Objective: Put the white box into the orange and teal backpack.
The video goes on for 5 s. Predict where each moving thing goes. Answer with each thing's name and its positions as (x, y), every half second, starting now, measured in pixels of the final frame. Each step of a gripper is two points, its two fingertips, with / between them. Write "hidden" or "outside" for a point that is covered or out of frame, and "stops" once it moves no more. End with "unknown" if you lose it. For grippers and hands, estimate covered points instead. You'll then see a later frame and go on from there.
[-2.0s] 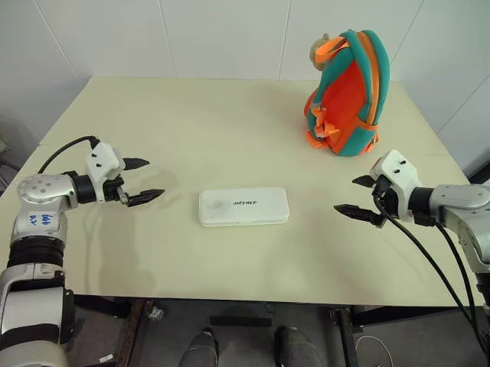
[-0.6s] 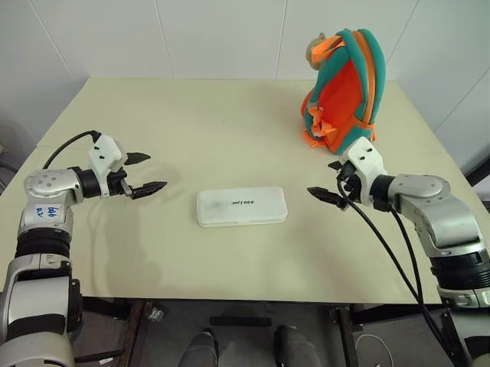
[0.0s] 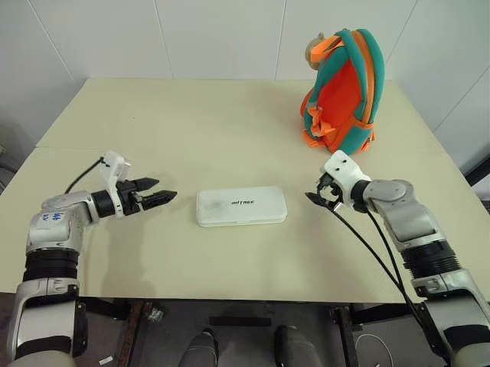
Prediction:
white plastic box: (243, 206) (243, 206) (243, 206) (244, 207) (246, 208) (247, 207) (247, 203) (247, 198) (243, 172) (233, 154) (236, 149)
left gripper: (178, 193)/(159, 181) (191, 203)/(184, 206) (204, 193)/(194, 202) (207, 197)/(199, 206) (211, 201)/(203, 210) (213, 202)/(206, 211) (212, 195)/(206, 204) (211, 188)/(205, 198) (200, 167)/(195, 179) (190, 157)/(188, 170) (193, 153)/(191, 167)
right gripper: (305, 193)/(322, 172) (287, 193)/(305, 174) (285, 194)/(304, 175) (286, 193)/(304, 174) (287, 192)/(305, 173) (287, 192)/(305, 173) (289, 191)/(307, 172) (290, 190)/(309, 171) (318, 158)/(339, 145) (348, 116)/(373, 112) (343, 104)/(370, 102)

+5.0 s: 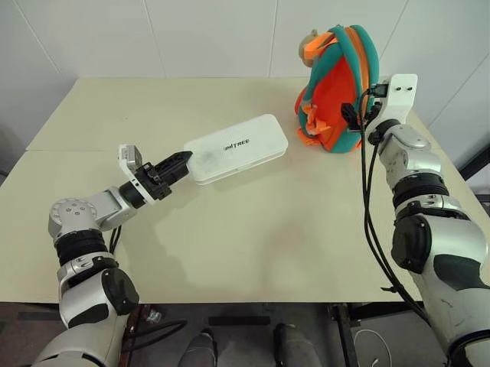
white plastic box: (236, 149) (239, 154) (240, 156) (234, 155) (236, 168) (234, 176) (233, 176) (236, 175) (237, 175) (230, 170) (224, 170)
orange and teal backpack: (340, 92) (340, 92) (341, 87) (339, 106) (342, 124) (346, 132) (348, 141) stops
beige plush hamster zipper charm: (314, 50) (314, 50) (316, 47) (318, 60) (320, 75) (322, 82) (322, 89) stops
left gripper: (193, 153)/(191, 167) (195, 156)/(194, 171) (197, 158)/(194, 172) (193, 155)/(191, 170) (195, 164)/(192, 178) (194, 169)/(190, 181) (193, 167)/(189, 180) (197, 167)/(192, 180) (198, 167)/(193, 180) (191, 163)/(187, 177) (185, 165)/(181, 179)
right gripper: (343, 104)/(370, 102) (353, 112)/(363, 110) (354, 104)/(362, 102) (351, 128)/(358, 126) (353, 154)/(359, 152) (357, 168)/(362, 165) (359, 180)/(365, 177) (359, 187)/(384, 181) (343, 225)/(371, 203) (289, 180)/(318, 166) (290, 142)/(317, 137)

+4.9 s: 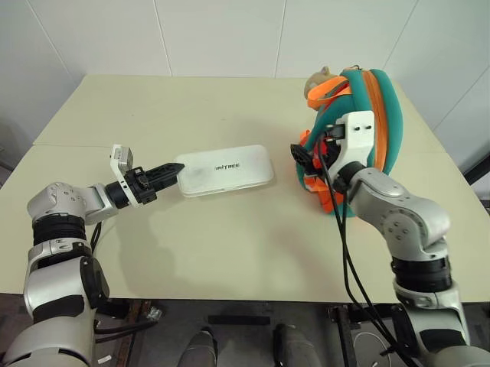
white plastic box: (224, 171) (221, 167) (218, 168) (197, 159) (182, 150) (176, 141) (167, 125) (159, 112) (186, 131) (199, 136) (225, 144)
orange and teal backpack: (351, 142) (345, 138) (345, 135) (331, 140) (317, 150) (310, 159) (305, 166) (305, 165) (308, 164) (311, 164) (322, 167)
beige plush hamster zipper charm: (322, 90) (325, 87) (325, 81) (284, 99) (252, 125) (246, 145) (241, 162) (242, 160) (246, 158) (249, 162) (259, 166)
left gripper: (185, 165)/(181, 179) (182, 164)/(178, 177) (179, 164)/(176, 178) (158, 155)/(155, 169) (141, 146)/(138, 160) (134, 138)/(129, 152) (119, 126)/(116, 139) (102, 111)/(98, 122) (132, 119)/(126, 111) (151, 124)/(146, 110) (187, 132)/(185, 113)
right gripper: (292, 145)/(318, 140) (286, 128)/(310, 125) (293, 120)/(305, 118) (270, 137)/(278, 135) (261, 166)/(268, 163) (279, 190)/(286, 187) (294, 209)/(300, 206) (295, 205)/(301, 203) (297, 201)/(303, 199) stops

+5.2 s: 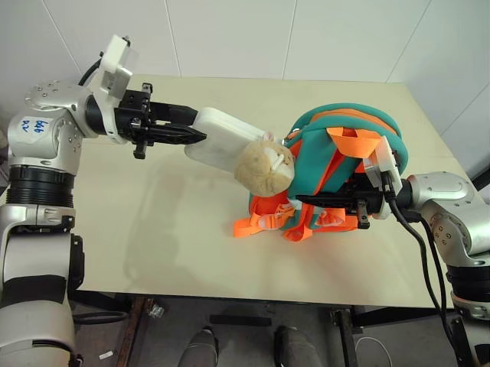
white plastic box: (240, 148) (231, 140) (223, 127) (225, 131) (229, 147) (232, 159) hidden hidden hidden hidden hidden
orange and teal backpack: (329, 169) (322, 165) (318, 166) (318, 170) (316, 174) (315, 176) (313, 172) (312, 173) (310, 171) stops
beige plush hamster zipper charm: (264, 167) (259, 162) (250, 154) (247, 160) (248, 175) (248, 185) (248, 175) (247, 178) (248, 173) (248, 170) (247, 169)
left gripper: (207, 136)/(205, 115) (197, 129)/(195, 109) (187, 116)/(183, 97) (190, 119)/(187, 101) (198, 133)/(195, 114) (213, 146)/(210, 128) (258, 157)/(252, 140) (268, 167)/(263, 145) (232, 170)/(229, 141) (226, 166)/(222, 144) (244, 168)/(242, 163)
right gripper: (296, 197)/(302, 196) (295, 195)/(301, 193) (295, 204)/(301, 202) (294, 212)/(300, 210) (294, 213)/(300, 211) (293, 213)/(300, 210) (291, 209)/(297, 208) (289, 208)/(295, 206) (287, 205)/(294, 203) (287, 202)/(293, 201) (286, 201)/(292, 199)

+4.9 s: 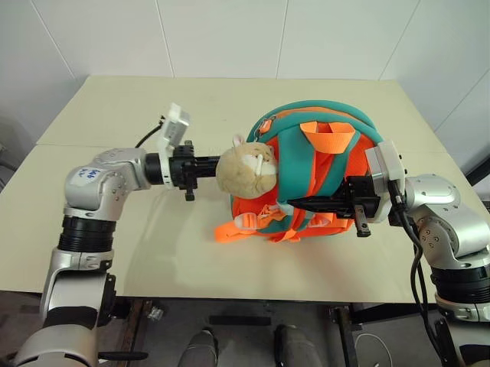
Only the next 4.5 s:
orange and teal backpack: (308, 168) (308, 167) (308, 167) (306, 168) (306, 168) (306, 169) (304, 171) (303, 171) (307, 175) (313, 181)
beige plush hamster zipper charm: (247, 170) (247, 167) (246, 167) (243, 167) (241, 165) (239, 163) (212, 148) (202, 182) (207, 192) (212, 188)
left gripper: (240, 167)/(239, 161) (259, 173)/(256, 168) (204, 137)/(203, 132) (212, 174)/(210, 153) (234, 179)/(230, 155) (241, 163)/(235, 149) (216, 146)/(209, 135) (207, 182)/(203, 169) (212, 194)/(206, 177) (215, 192)/(205, 169)
right gripper: (286, 201)/(292, 200) (286, 200)/(292, 198) (285, 200)/(291, 198) (282, 201)/(288, 199) (281, 201)/(287, 199) (282, 200)/(288, 198) (280, 203)/(286, 201) (279, 202)/(285, 201) (286, 208)/(297, 194) (298, 219)/(317, 186)

